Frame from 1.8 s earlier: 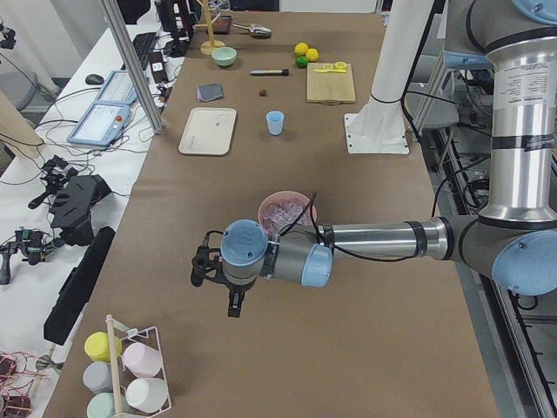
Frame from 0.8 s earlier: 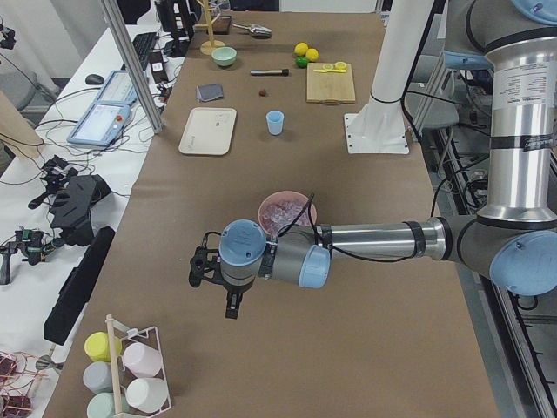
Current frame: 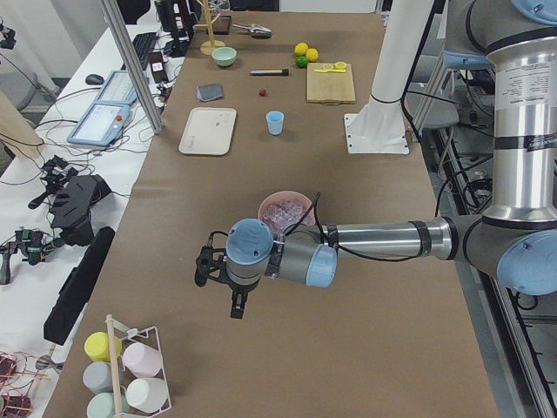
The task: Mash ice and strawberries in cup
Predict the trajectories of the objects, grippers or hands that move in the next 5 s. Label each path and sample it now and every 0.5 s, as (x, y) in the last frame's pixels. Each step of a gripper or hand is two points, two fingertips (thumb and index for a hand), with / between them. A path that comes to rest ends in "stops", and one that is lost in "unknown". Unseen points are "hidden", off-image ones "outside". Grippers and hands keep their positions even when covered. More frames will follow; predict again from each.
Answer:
robot's left gripper: (237, 310)/(243, 277) (237, 309)/(243, 276) (234, 300)/(241, 268) (233, 259)/(239, 231) (246, 228)/(248, 202) (263, 215)/(263, 191) (279, 223)/(281, 200) (280, 228)/(284, 205) (282, 232)/(286, 211) (283, 232)/(286, 213) (284, 231)/(286, 217)

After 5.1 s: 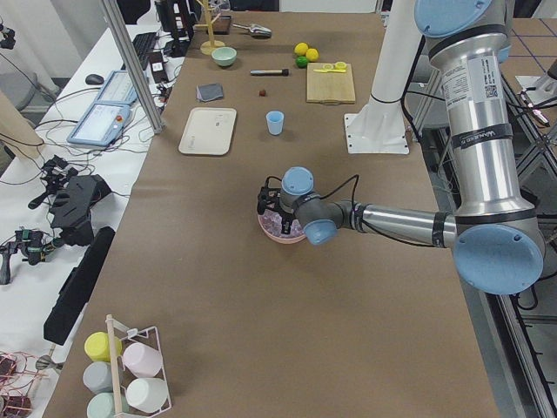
clear ice cube: (291, 236) (291, 236) (291, 236) (291, 236) (291, 236) (289, 235) (287, 232) (277, 210) (265, 181) (262, 158) (267, 140)
robot's left gripper: (284, 231)/(286, 217) (286, 233)/(288, 219) (288, 233)/(290, 219) (289, 232)/(291, 220) (289, 232)/(291, 223) (291, 229)/(293, 221) (290, 225)/(291, 216) (276, 208)/(277, 199) (264, 180)/(265, 172) (263, 149)/(263, 141) (273, 125)/(272, 119)

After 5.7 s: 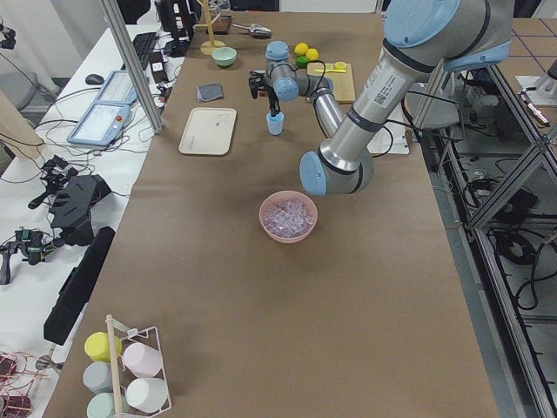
robot's left gripper: (273, 117)/(272, 111) (273, 117)/(272, 111) (274, 119)/(271, 108) (273, 125)/(270, 108) (270, 138)/(269, 120) (265, 159)/(266, 140) (259, 190)/(263, 169) (257, 219)/(263, 195) (260, 213)/(265, 189) (273, 219)/(277, 196) (280, 221)/(285, 199)

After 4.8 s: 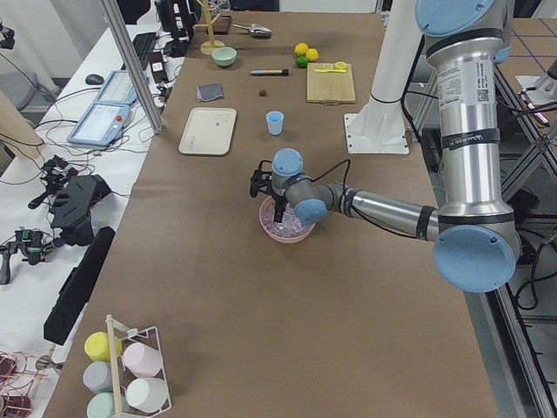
robot's left gripper: (278, 219)/(282, 197) (283, 224)/(288, 202) (287, 227)/(293, 206) (288, 224)/(294, 204) (287, 221)/(293, 201) (283, 214)/(290, 196) (283, 212)/(288, 196) (284, 212)/(289, 197) (284, 211)/(289, 198) stops

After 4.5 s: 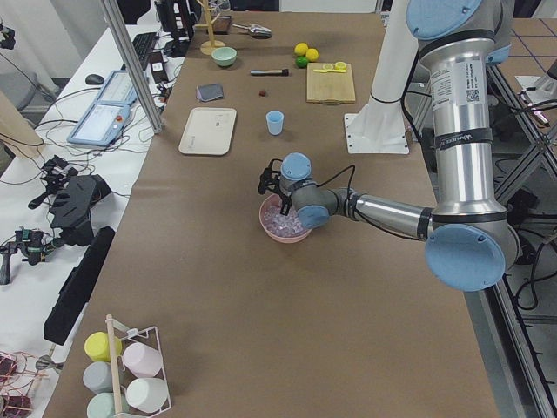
robot's left gripper: (285, 210)/(288, 202) (287, 208)/(289, 200) (281, 200)/(283, 193) (274, 206)/(278, 194) (277, 206)/(282, 194) (283, 209)/(288, 197) (286, 208)/(290, 196) (288, 209)/(292, 197) stops

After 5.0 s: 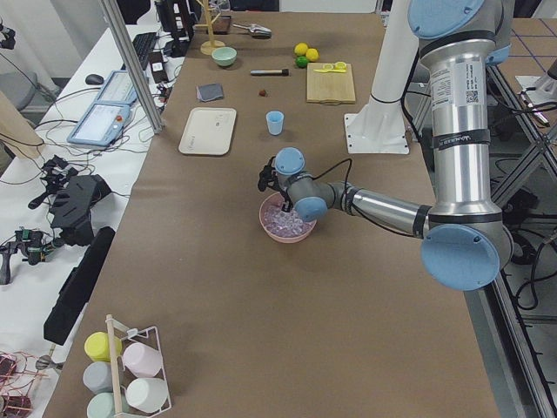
clear ice cube: (286, 212) (284, 210) (278, 191) (271, 161) (268, 133) (276, 114) hidden hidden hidden hidden hidden
human hand on the left: outside outside outside outside (30, 62)/(32, 67) (85, 72)/(89, 77) (88, 73)/(93, 77) (91, 73)/(97, 77) stops
robot's left gripper: (290, 207)/(293, 200) (290, 204)/(293, 198) (280, 191)/(282, 184) (267, 159)/(268, 153) (270, 132)/(271, 126) (276, 112)/(275, 107) (274, 113)/(274, 109) (273, 115)/(272, 110) (273, 118)/(272, 105) (274, 140)/(276, 125) (273, 178)/(278, 161)

